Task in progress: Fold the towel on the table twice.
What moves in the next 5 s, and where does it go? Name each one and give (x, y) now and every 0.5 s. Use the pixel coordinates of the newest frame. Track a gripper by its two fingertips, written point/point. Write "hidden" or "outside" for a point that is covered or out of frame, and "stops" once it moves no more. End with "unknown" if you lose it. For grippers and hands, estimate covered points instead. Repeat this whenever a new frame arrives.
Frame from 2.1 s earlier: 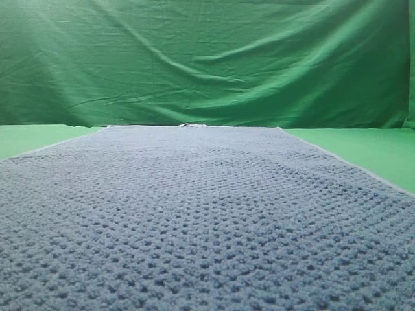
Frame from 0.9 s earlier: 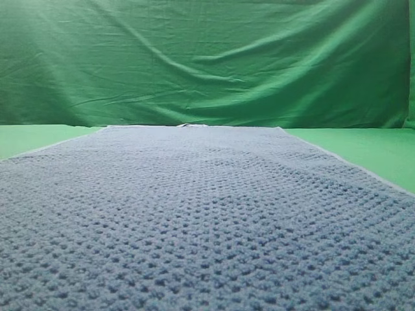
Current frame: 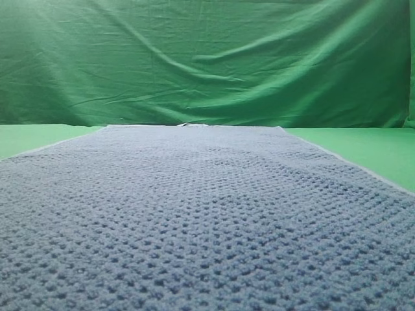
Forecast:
left gripper: outside outside outside outside outside (0, 91)/(8, 87) (7, 112)/(32, 108) (2, 131)/(66, 124) (7, 153)/(66, 146) (19, 153)/(64, 149) (43, 151)/(60, 151)
right gripper: outside outside outside outside outside (324, 102)/(333, 104) (309, 127)/(336, 128) (280, 147)/(346, 147) (280, 155)/(336, 154) (291, 153)/(323, 149) (297, 151)/(311, 149)

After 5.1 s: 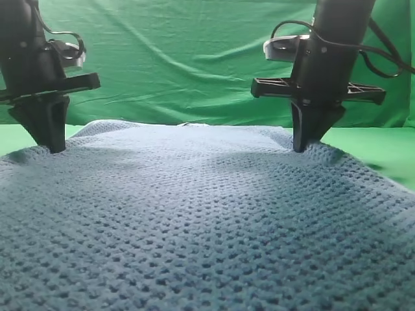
blue knitted towel: (203, 216) (189, 103) (193, 88) (196, 73) (199, 62) (201, 64) (203, 67) (205, 74) (207, 98) (207, 120) (207, 136)
left gripper: (49, 151)/(59, 151) (84, 4)/(93, 5) outside outside outside outside outside outside outside outside outside
right gripper: (298, 151)/(308, 149) (272, 1)/(279, 1) outside outside outside outside outside outside (394, 19)/(405, 18) (374, 44)/(384, 43) (344, 82)/(354, 80)

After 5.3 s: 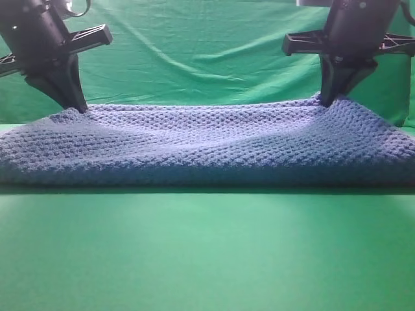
left gripper: (75, 112)/(84, 111) (62, 63)/(75, 60) (49, 18)/(66, 13) outside outside outside outside outside outside outside outside

